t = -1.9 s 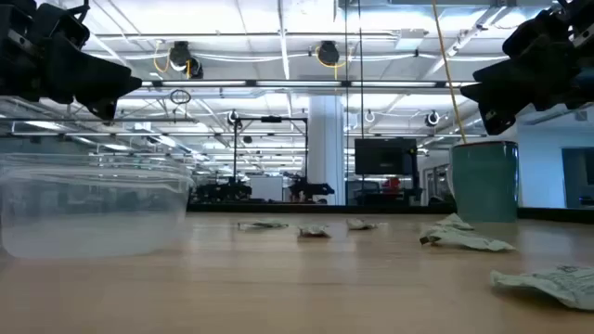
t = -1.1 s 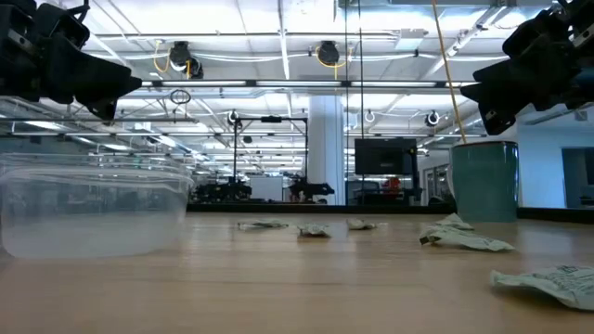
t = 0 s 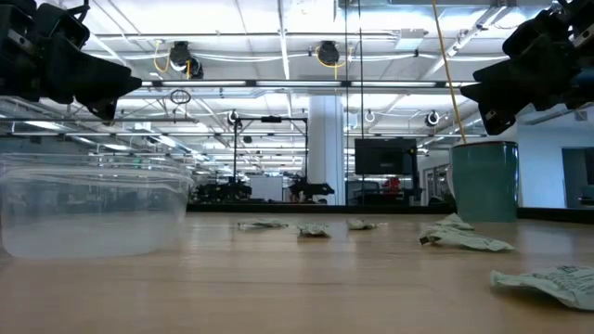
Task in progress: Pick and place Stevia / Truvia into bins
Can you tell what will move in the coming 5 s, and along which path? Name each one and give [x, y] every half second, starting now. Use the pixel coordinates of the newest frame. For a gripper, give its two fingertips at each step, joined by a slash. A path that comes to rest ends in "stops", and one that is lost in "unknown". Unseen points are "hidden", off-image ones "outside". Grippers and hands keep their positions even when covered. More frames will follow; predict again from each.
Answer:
pale green sweetener packet: [453, 223] [453, 223] [453, 223] [453, 223] [453, 223] [453, 223] [453, 223] [452, 225] [433, 209] [307, 109] [192, 128]
robot's left gripper: [140, 84]/[129, 75] [140, 84]/[129, 75] [145, 85]/[136, 81] [147, 47]/[141, 36] [155, 60]/[156, 50] [193, 29]/[194, 18] [240, 81]/[245, 74] [250, 123]/[255, 117] [250, 128]/[256, 122] [238, 86]/[244, 79] [204, 89]/[210, 83]
robot's right gripper: [475, 89]/[465, 101] [475, 89]/[465, 101] [476, 93]/[464, 97] [474, 83]/[462, 90] [482, 134]/[474, 145] [477, 147]/[471, 150] [461, 201]/[459, 197] [444, 212]/[446, 210] [437, 207]/[437, 207] [303, 48]/[303, 48] [134, 98]/[134, 98]

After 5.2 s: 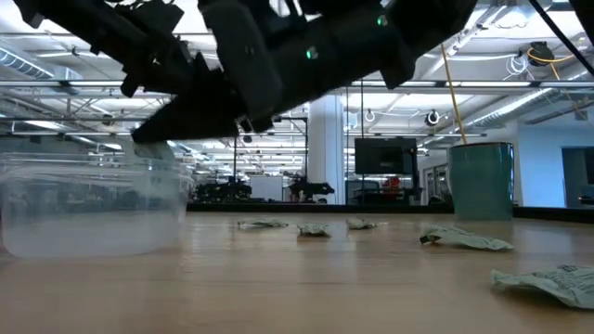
pale green sweetener packet: [156, 165] [127, 199] [104, 226] stops
pale green sweetener packet: hidden hidden hidden hidden hidden hidden hidden hidden hidden [431, 32] [340, 71]
robot's left gripper: [200, 93]/[207, 87] [200, 92]/[206, 85] [200, 92]/[206, 86] [199, 92]/[205, 86] [198, 92]/[205, 87] [198, 92]/[205, 87] [198, 92]/[205, 87] [199, 93]/[205, 89] [205, 111]/[211, 109] [221, 74]/[228, 69] [220, 85]/[226, 79]
robot's right gripper: [143, 141]/[143, 141] [200, 104]/[201, 107] outside outside outside outside outside outside outside [498, 94]/[498, 94] [318, 65]/[318, 65]

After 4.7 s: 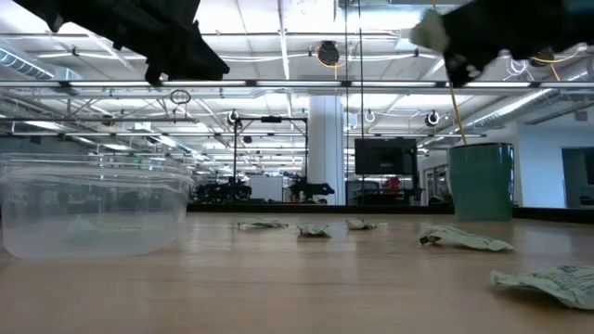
pale green sweetener packet: [431, 32] [279, 98] [157, 152] [141, 197] [132, 224] stops
pale green sweetener packet: [263, 225] [263, 225] [263, 225] [263, 225] [263, 225] [263, 225] [263, 225] [264, 225] [222, 157] [133, 58] [100, 216]
robot's left gripper: [223, 76]/[229, 71] [219, 87]/[225, 82] [217, 90]/[223, 85] [215, 93]/[221, 89] [214, 96]/[220, 91] stops
robot's right gripper: [418, 26]/[418, 26] [243, 67]/[243, 67] [168, 148]/[168, 148] [180, 122]/[184, 121] [259, 194]/[261, 189] [258, 202]/[259, 198] [256, 217]/[258, 212] [264, 226]/[266, 221] [257, 205]/[257, 205] [138, 53]/[138, 53] [115, 102]/[118, 104]

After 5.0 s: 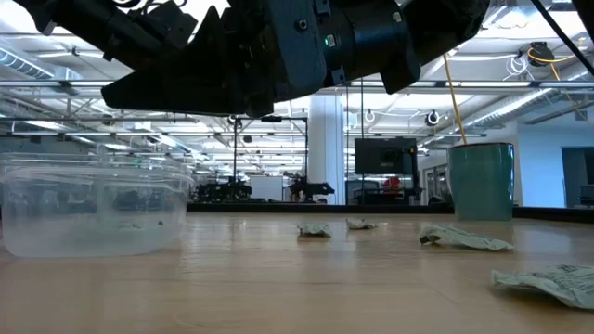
pale green sweetener packet: [362, 225] [362, 225] [362, 225] [362, 225] [362, 224] [362, 224] [356, 220] [344, 209] [292, 142] [278, 109] [239, 94]
robot's left gripper: [212, 98]/[219, 93] [211, 101]/[217, 96] [211, 101]/[217, 96] [210, 100]/[217, 96] [210, 100]/[217, 96] [211, 101]/[217, 96] [232, 95]/[233, 87] [271, 111]/[273, 105] [270, 114]/[271, 105] [275, 100]/[274, 90] [275, 96]/[275, 94]
robot's right gripper: [115, 102]/[118, 104] [329, 147]/[322, 147] [364, 194]/[360, 189] [366, 206]/[358, 197] [365, 216]/[360, 209] [364, 216]/[363, 215] [357, 210]/[357, 210] [340, 188]/[340, 188] [291, 115]/[291, 115] [273, 72]/[273, 72] [271, 68]/[271, 68]

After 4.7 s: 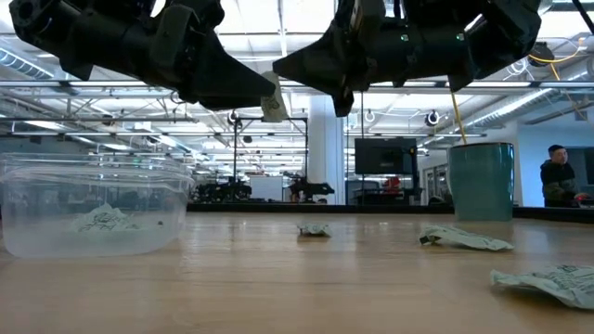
pale green sweetener packet: [272, 96] [216, 92] [161, 87] [120, 109] [135, 214] [133, 217] [131, 219] stops
pale green sweetener packet: [314, 231] [314, 231] [314, 231] [314, 231] [314, 231] [317, 229] [320, 228] [323, 228] [316, 177] [294, 94] [282, 63]
robot's left gripper: [275, 99]/[274, 90] [275, 96]/[275, 96] [251, 85]/[251, 85] [110, 112]/[109, 111] [168, 148]/[157, 133] [236, 80]/[229, 63] [252, 90]/[251, 76] [254, 86]/[252, 73] [255, 82]/[255, 66] [259, 81]/[264, 64] [272, 62]/[276, 43]
robot's right gripper: [272, 68]/[272, 68] [271, 68]/[271, 69] [282, 95]/[283, 106] [291, 116]/[291, 125] [295, 124]/[295, 133] [336, 181]/[332, 184] [324, 218]/[324, 217] [329, 229]/[329, 229] [318, 166]/[318, 166] [298, 68]/[298, 68] [291, 56]/[291, 56]

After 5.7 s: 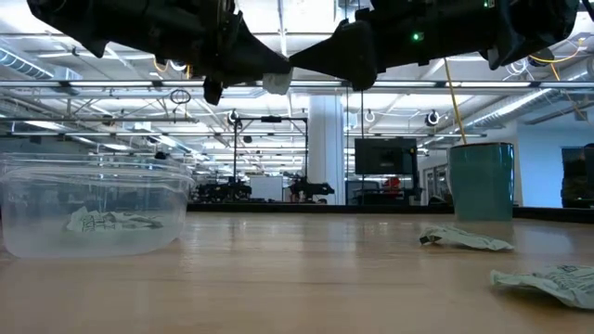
pale green sweetener packet: [277, 77] [233, 98] [100, 110] [107, 158] [114, 206] [118, 235] stops
pale green sweetener packet: [466, 239] [466, 239] [466, 239] [464, 239] [462, 239] [432, 212] [361, 147] [308, 92] [299, 93] [285, 94] [256, 96]
robot's left gripper: [289, 69]/[290, 68] [249, 95]/[249, 95] [124, 114]/[124, 113] [143, 138]/[135, 119] [237, 87]/[232, 75] [255, 101]/[254, 93] [257, 96]/[257, 87] [292, 101]/[294, 93] [308, 101]/[310, 93] [306, 102]/[306, 101] [238, 94]/[238, 94]
robot's right gripper: [289, 61]/[289, 60] [296, 98]/[300, 94] [301, 107]/[304, 100] [303, 114]/[304, 108] [406, 196]/[384, 194] [461, 232]/[433, 224] [396, 193]/[395, 192] [290, 74]/[291, 74] [290, 79]/[290, 79] [292, 88]/[294, 88] [308, 63]/[305, 57]

